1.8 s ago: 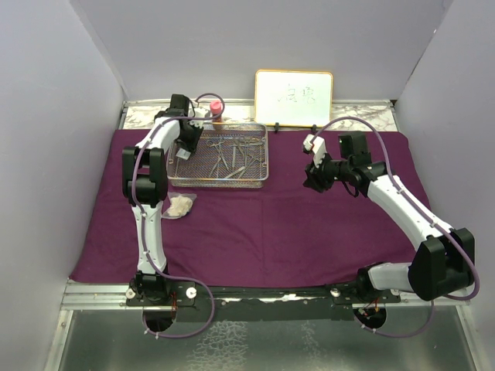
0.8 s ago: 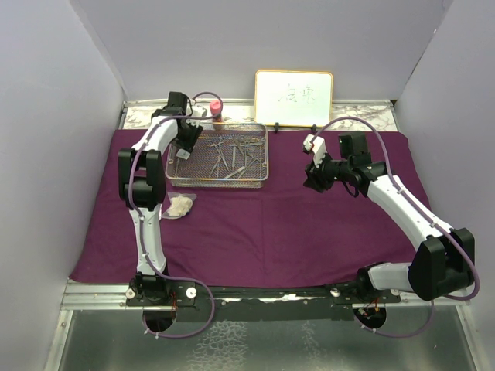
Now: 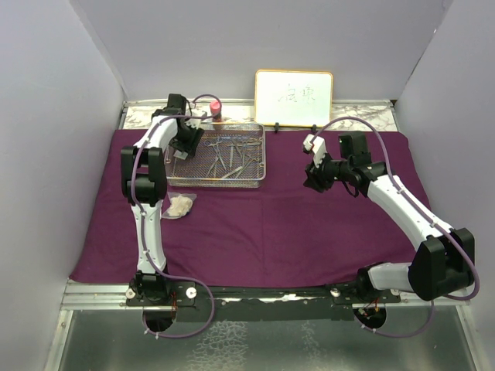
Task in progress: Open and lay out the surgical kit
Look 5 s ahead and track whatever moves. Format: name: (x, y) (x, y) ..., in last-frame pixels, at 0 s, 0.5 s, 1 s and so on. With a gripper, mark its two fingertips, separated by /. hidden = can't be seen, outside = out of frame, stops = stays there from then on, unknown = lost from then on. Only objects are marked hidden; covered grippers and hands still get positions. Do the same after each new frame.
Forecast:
small white packet: (181, 154) (181, 154) (181, 153) (181, 152) (181, 152) (182, 151) (183, 151) (186, 150) (190, 149) (194, 148) (195, 148)
robot's left gripper: (182, 152)/(192, 156) (187, 152)/(189, 153) (195, 152)/(195, 152) (184, 146)/(190, 149) (181, 145)/(182, 147) (175, 143)/(176, 144) (175, 148)/(176, 149) (179, 149)/(180, 149) (186, 148)/(186, 149) (187, 144)/(190, 146) (186, 136)/(197, 140)

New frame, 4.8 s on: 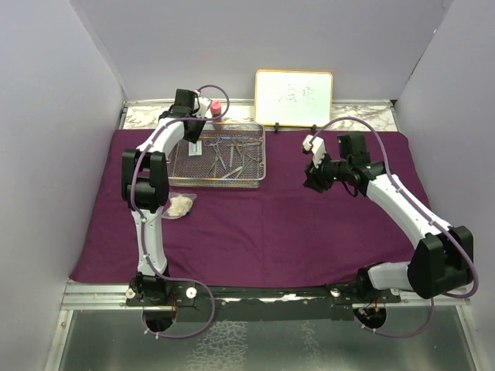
small white packet: (195, 148) (195, 148) (195, 148) (194, 148) (194, 148) (193, 148) (193, 148) (192, 148) (193, 164) (199, 190) (204, 202)
robot's left gripper: (185, 136)/(194, 140) (188, 138)/(200, 143) (187, 144)/(201, 148) (188, 146)/(202, 149) (190, 146)/(199, 148) (191, 146)/(198, 147) (193, 146)/(197, 148) (192, 144)/(196, 145) (192, 158)/(194, 159) (202, 190)/(204, 191) (206, 203)/(208, 204)

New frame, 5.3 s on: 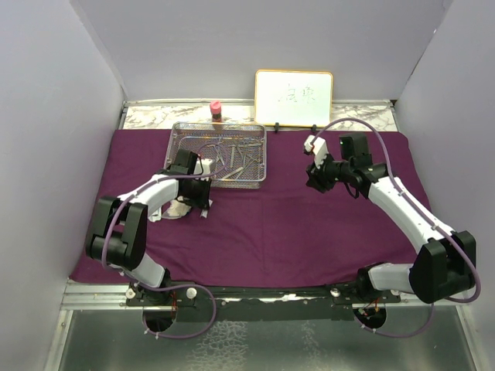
robot's left gripper: (206, 207)/(209, 208) (203, 204)/(212, 206) (203, 190)/(217, 195) (201, 149)/(216, 156) (207, 142)/(219, 146) (210, 142)/(218, 144) (212, 148)/(218, 150) (214, 147)/(216, 148) (214, 148)/(214, 148) (212, 147)/(214, 148) (208, 152)/(215, 154)

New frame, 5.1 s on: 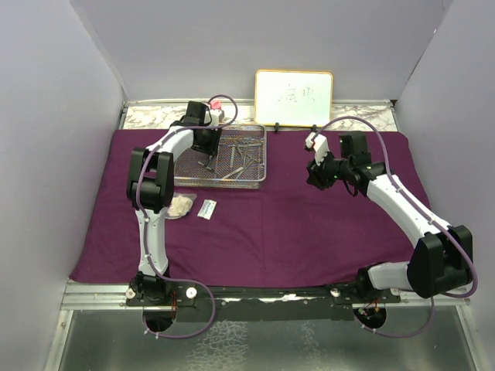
steel ring-handled forceps: (211, 157) (210, 157) (209, 157) (207, 156) (207, 155) (207, 155) (207, 156) (207, 156) (204, 155) (201, 152) (204, 157)
robot's left gripper: (208, 152)/(215, 154) (209, 153)/(212, 154) (209, 153)/(211, 153) (208, 152)/(208, 153) (205, 151)/(208, 153) (201, 155)/(206, 158) (201, 158)/(205, 160) (203, 158)/(204, 159) (203, 154)/(204, 155) (203, 151)/(204, 151) (204, 161)/(206, 162)

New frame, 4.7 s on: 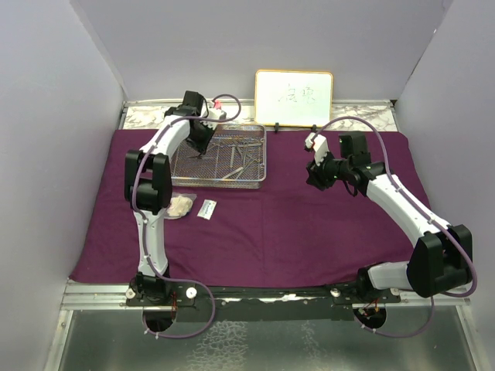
steel ring-handled forceps: (201, 155) (206, 158) (210, 161) (210, 163) (211, 164) (211, 164) (211, 164) (209, 163) (207, 162) (205, 157) (208, 160)
robot's left gripper: (203, 152)/(204, 153) (205, 163)/(207, 163) (207, 160)/(209, 161) (209, 156)/(209, 156) (202, 161)/(207, 164) (203, 167)/(209, 171) (206, 170)/(208, 171) (207, 169)/(208, 169) (206, 161)/(208, 162) (206, 156)/(207, 156) (208, 161)/(209, 162)

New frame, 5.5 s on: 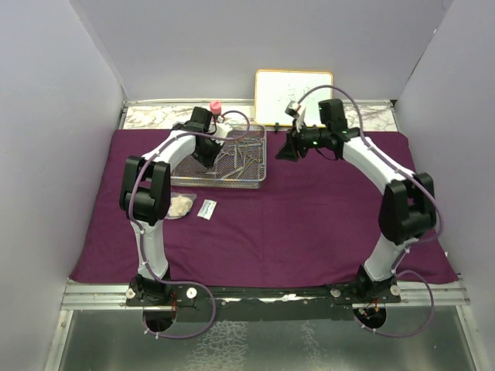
robot's left gripper: (211, 166)/(212, 166) (215, 167)/(215, 168) (216, 145)/(222, 150) (218, 149)/(226, 154) (218, 153)/(225, 158) (221, 155)/(224, 157) (221, 154)/(224, 156) (222, 154)/(224, 156) (218, 153)/(218, 153) (211, 156)/(214, 158) (203, 164)/(209, 169)
robot's right gripper: (275, 157)/(278, 151) (252, 148)/(255, 144) (261, 154)/(264, 149) (280, 167)/(284, 160) (281, 174)/(285, 167) (282, 173)/(286, 166) (282, 174)/(286, 167) (275, 171)/(278, 165) (257, 163)/(260, 158) (253, 160)/(256, 154) (261, 161)/(265, 154)

